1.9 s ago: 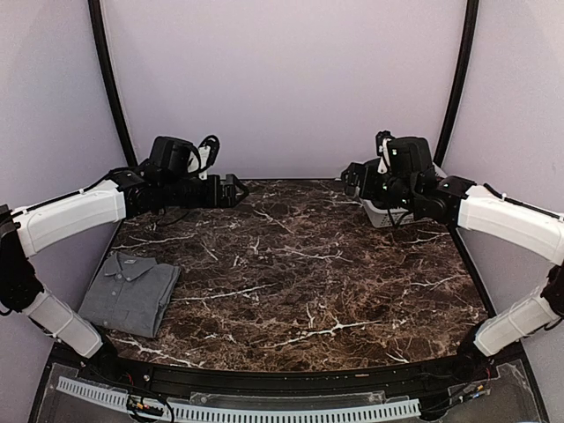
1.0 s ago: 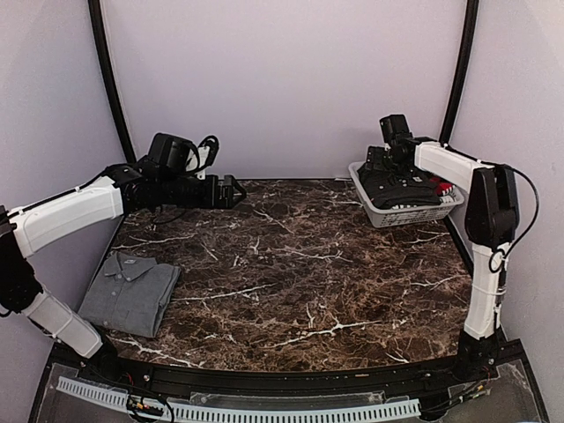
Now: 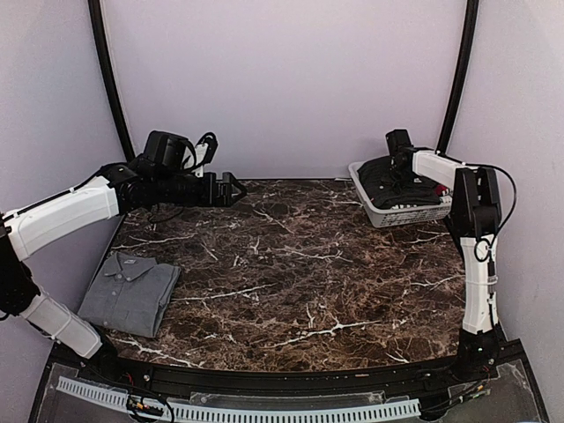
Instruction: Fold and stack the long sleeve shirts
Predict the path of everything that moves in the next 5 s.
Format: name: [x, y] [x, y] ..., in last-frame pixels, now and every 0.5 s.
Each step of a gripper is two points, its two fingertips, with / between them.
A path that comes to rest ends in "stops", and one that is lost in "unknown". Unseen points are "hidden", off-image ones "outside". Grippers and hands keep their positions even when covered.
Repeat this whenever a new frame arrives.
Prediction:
dark pinstriped long sleeve shirt: [398, 184] [398, 184] [398, 184] [401, 177] [417, 140] [397, 132] [413, 175] [365, 236] [354, 254] [351, 264] [351, 264]
robot's left gripper: [217, 195]/[246, 192] [217, 195]/[246, 192] [217, 195]/[246, 192] [217, 194]/[247, 191] [219, 193]/[248, 190] [222, 189]/[250, 185] [224, 187]/[252, 183] [223, 188]/[251, 183] [222, 202]/[250, 197] [236, 219]/[263, 214] [237, 221]/[263, 215]
robot's right gripper: [394, 180]/[394, 180] [393, 164]/[415, 169] [396, 181]/[411, 183] [405, 154]/[406, 155] [403, 94]/[404, 94] [421, 29]/[421, 29] [452, 4]/[452, 4] [303, 103]/[304, 104] [282, 187]/[308, 183] [342, 254]/[365, 243] [346, 267]/[362, 258]

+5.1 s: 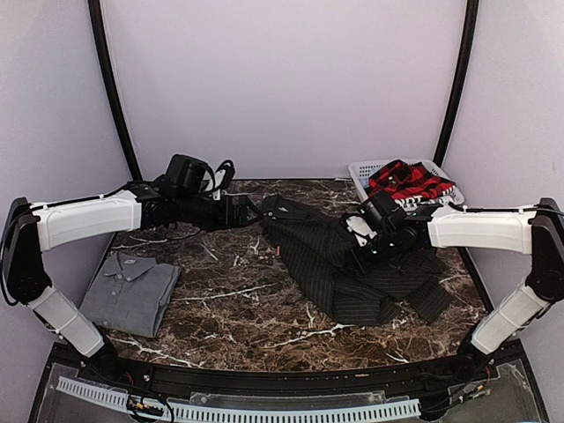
dark pinstriped long sleeve shirt: [351, 264] [350, 264] [341, 262] [316, 266] [317, 267] [317, 267] [310, 265] [272, 254] [272, 254] [271, 251] [268, 244]
robot's left gripper: [236, 222]/[263, 217] [236, 222]/[263, 217] [223, 218]/[252, 212] [179, 212]/[208, 198] [191, 236]/[218, 224] [213, 256]/[237, 247] [215, 246]/[215, 246] [179, 223]/[179, 222] [181, 216]/[181, 216] [178, 213]/[179, 213] [162, 193]/[162, 193]
robot's right gripper: [345, 268]/[360, 259] [351, 267]/[352, 267] [309, 237]/[309, 237] [212, 218]/[213, 218] [238, 213]/[255, 213] [313, 227]/[334, 221] [321, 240]/[342, 232] [324, 244]/[345, 237] [290, 248]/[310, 240] [312, 238]/[312, 238] [366, 201]/[366, 201]

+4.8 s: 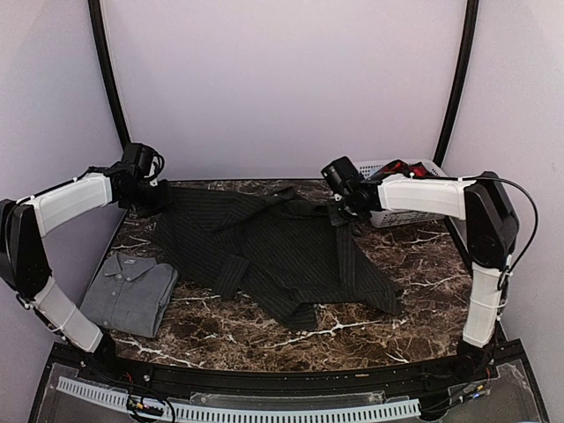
dark pinstriped long sleeve shirt: [271, 249] [263, 236] [256, 230] [256, 228] [256, 227] [256, 227] [256, 227] [255, 229] [254, 237] [256, 255] [257, 268]
robot's left gripper: [169, 206]/[170, 205] [155, 188]/[155, 188] [159, 183]/[168, 178] [181, 203]/[201, 193] [192, 246]/[212, 237] [213, 287]/[232, 283] [226, 284]/[240, 282] [226, 281]/[226, 281] [204, 280]/[205, 280] [181, 302]/[182, 302] [169, 317]/[171, 317]
robot's right gripper: [342, 213]/[342, 213] [371, 199]/[371, 199] [347, 196]/[365, 190] [316, 246]/[342, 234] [315, 273]/[340, 263] [314, 275]/[336, 268] [308, 270]/[331, 263] [317, 263]/[324, 261] [338, 251]/[338, 251] [386, 257]/[386, 257] [407, 230]/[418, 230]

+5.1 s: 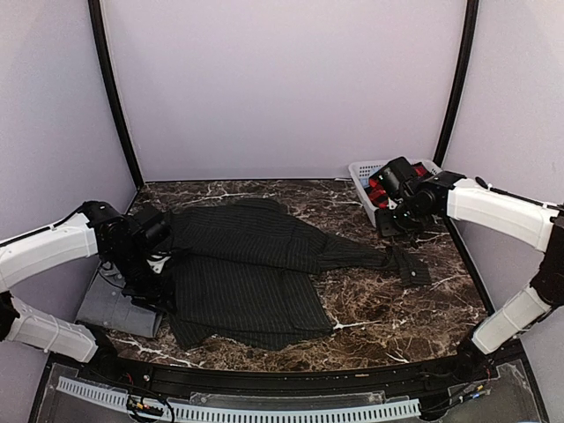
dark pinstriped long sleeve shirt: [257, 269] [257, 269] [257, 269] [258, 268] [264, 265] [282, 258] [281, 261] stops
robot's left gripper: [161, 311]/[176, 312] [189, 274]/[207, 274] [219, 267]/[235, 265] [226, 266]/[241, 264] [231, 272]/[247, 270] [243, 293]/[258, 293] [242, 308]/[257, 309] [232, 298]/[251, 299] [191, 307]/[207, 305] [182, 337]/[195, 334] [190, 344]/[200, 342]
robot's right gripper: [379, 229]/[402, 227] [316, 221]/[336, 217] [299, 229]/[317, 224] [308, 234]/[312, 233] [316, 215]/[316, 215] [327, 177]/[327, 177] [329, 186]/[329, 186] [325, 187]/[335, 184] [299, 177]/[318, 172] [304, 246]/[322, 241] [311, 260]/[329, 257]

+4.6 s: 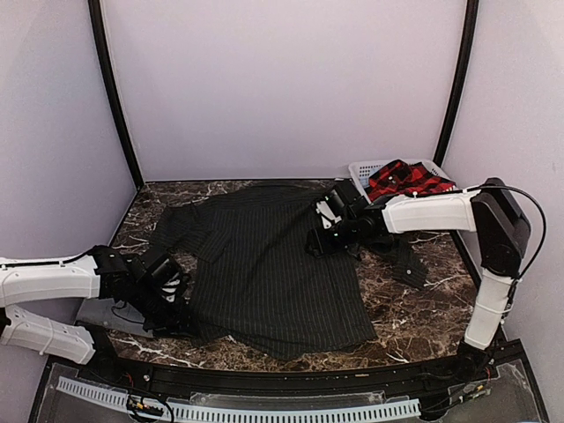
robot's left gripper: [184, 338]/[198, 335] [190, 345]/[199, 343] [192, 343]/[193, 343] [181, 353]/[187, 354] [195, 280]/[210, 280] [211, 255]/[226, 255] [215, 254]/[228, 254] [221, 250]/[221, 250] [207, 217]/[208, 217] [189, 193]/[190, 193] [185, 195]/[186, 195]
robot's right gripper: [306, 250]/[324, 246] [313, 262]/[331, 258] [327, 263]/[345, 260] [333, 260]/[351, 258] [335, 253]/[355, 250] [323, 234]/[343, 232] [311, 252]/[331, 249] [308, 258]/[329, 254] [260, 276]/[282, 270] [200, 330]/[210, 326] [190, 355]/[198, 351]

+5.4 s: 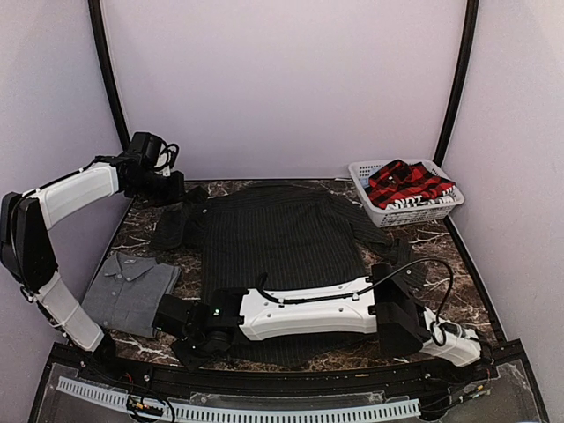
dark pinstriped long sleeve shirt: [284, 268] [284, 268] [284, 268] [284, 267] [287, 265] [291, 263] [297, 260] [304, 261] [307, 264] [310, 265] [312, 266]
robot's left gripper: [186, 197]/[187, 197] [185, 197]/[185, 197] [184, 196]/[184, 196] [169, 172]/[169, 171] [168, 118]/[169, 118] [203, 88]/[203, 88] [231, 64]/[231, 64] [266, 54]/[266, 54] [293, 83]/[293, 82] [294, 79]/[294, 79] [291, 118]/[291, 118]
robot's right gripper: [186, 360]/[196, 354] [188, 361]/[197, 355] [193, 361]/[197, 358] [196, 346]/[196, 346] [219, 314]/[219, 314] [259, 333]/[259, 333] [264, 335]/[264, 335] [274, 340]/[274, 340] [279, 345]/[279, 345] [285, 345]/[285, 344] [285, 307]/[310, 304]

